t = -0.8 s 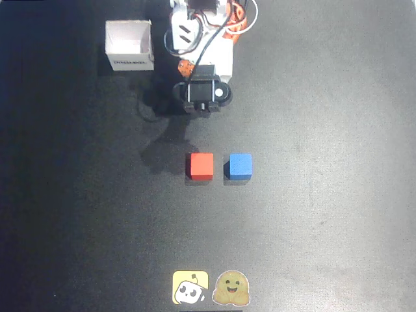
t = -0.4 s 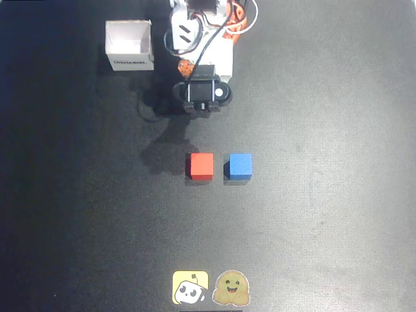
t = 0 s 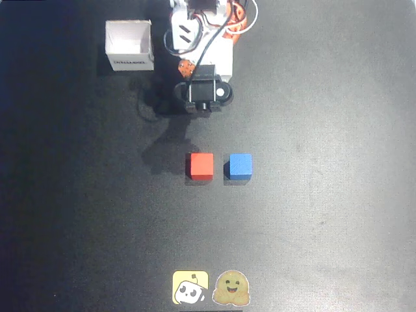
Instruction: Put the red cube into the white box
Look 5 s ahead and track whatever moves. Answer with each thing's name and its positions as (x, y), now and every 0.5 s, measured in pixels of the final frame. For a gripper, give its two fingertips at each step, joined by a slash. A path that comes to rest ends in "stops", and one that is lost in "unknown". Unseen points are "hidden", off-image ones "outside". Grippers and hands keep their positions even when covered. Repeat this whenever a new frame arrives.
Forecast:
red cube: (202, 166) (202, 166) (202, 166) (202, 166) (202, 166) (202, 166) (202, 166) (202, 166) (197, 164) (156, 111) (137, 71)
orange and white gripper: (206, 108)/(212, 108) (206, 108)/(212, 108) (206, 105)/(212, 105) (203, 121)/(210, 121) (196, 146)/(209, 145) (174, 154)/(209, 154) (174, 162)/(215, 161) (188, 168)/(214, 167) (187, 166)/(209, 166) (147, 106)/(167, 118) (128, 65)/(143, 79)

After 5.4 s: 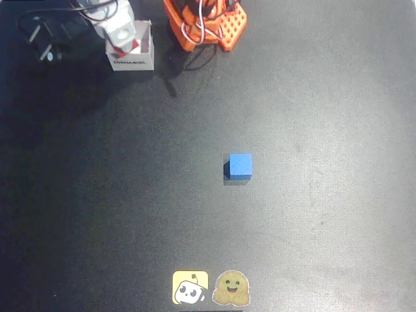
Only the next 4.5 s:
orange and white gripper: (118, 38)/(129, 51) (116, 33)/(127, 47) (111, 27)/(126, 44) (104, 19)/(125, 42) (125, 110)/(132, 112) (188, 148)/(195, 147) (201, 107)/(207, 105) (209, 108)/(215, 107) (209, 112)/(215, 112) (207, 109)/(213, 109)

